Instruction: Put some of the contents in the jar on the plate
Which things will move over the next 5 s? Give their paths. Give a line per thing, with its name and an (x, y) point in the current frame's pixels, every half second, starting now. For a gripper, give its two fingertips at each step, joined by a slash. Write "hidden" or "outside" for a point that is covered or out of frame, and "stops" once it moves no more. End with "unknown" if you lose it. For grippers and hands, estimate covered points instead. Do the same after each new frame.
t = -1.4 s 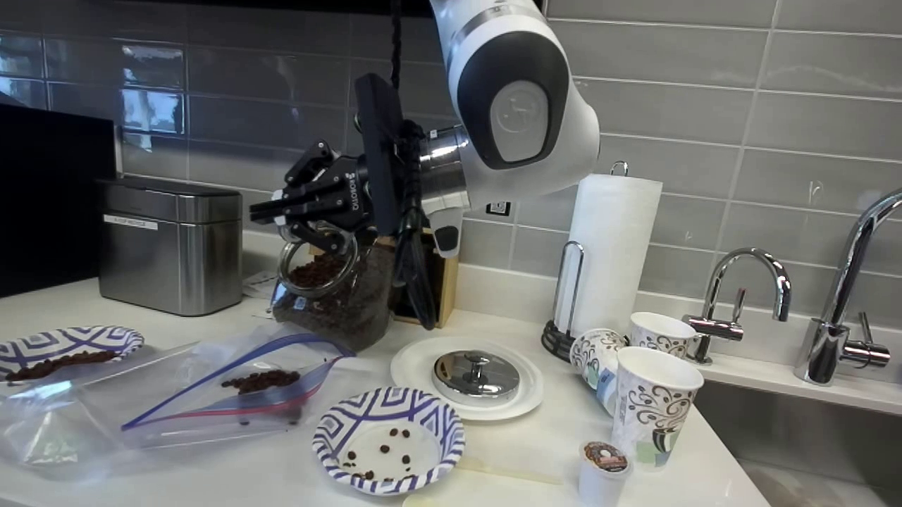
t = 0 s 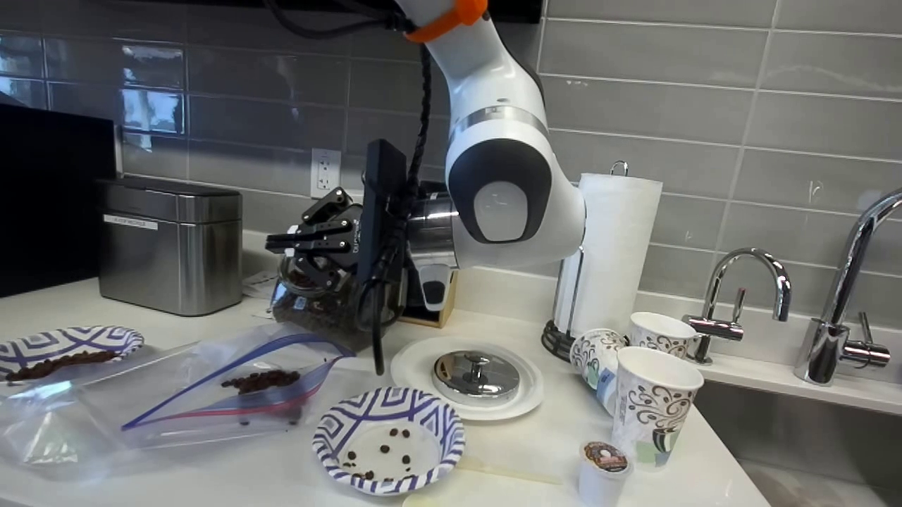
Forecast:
gripper: (271, 246)/(271, 244) (273, 256)/(274, 254) (280, 265)/(281, 262) (280, 267)/(280, 264) (280, 270)/(281, 268) (281, 272)/(282, 270) (281, 275)/(281, 272) (277, 289)/(279, 278) (275, 315)/(283, 276) (288, 322)/(299, 261) (283, 302)/(295, 239)

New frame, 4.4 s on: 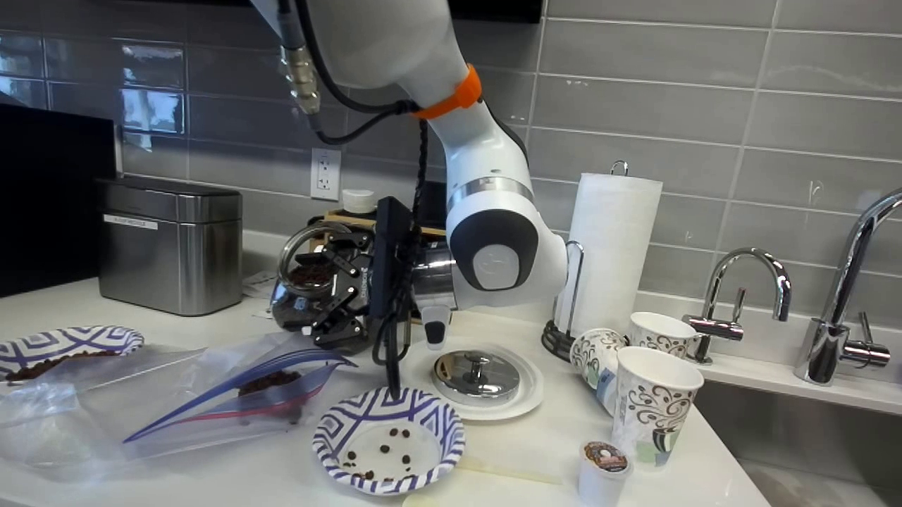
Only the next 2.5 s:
gripper: (287, 324)/(298, 263) (285, 308)/(297, 246) (284, 289)/(291, 222) (302, 266)/(291, 193) (328, 255)/(297, 186) (348, 233)/(303, 172)

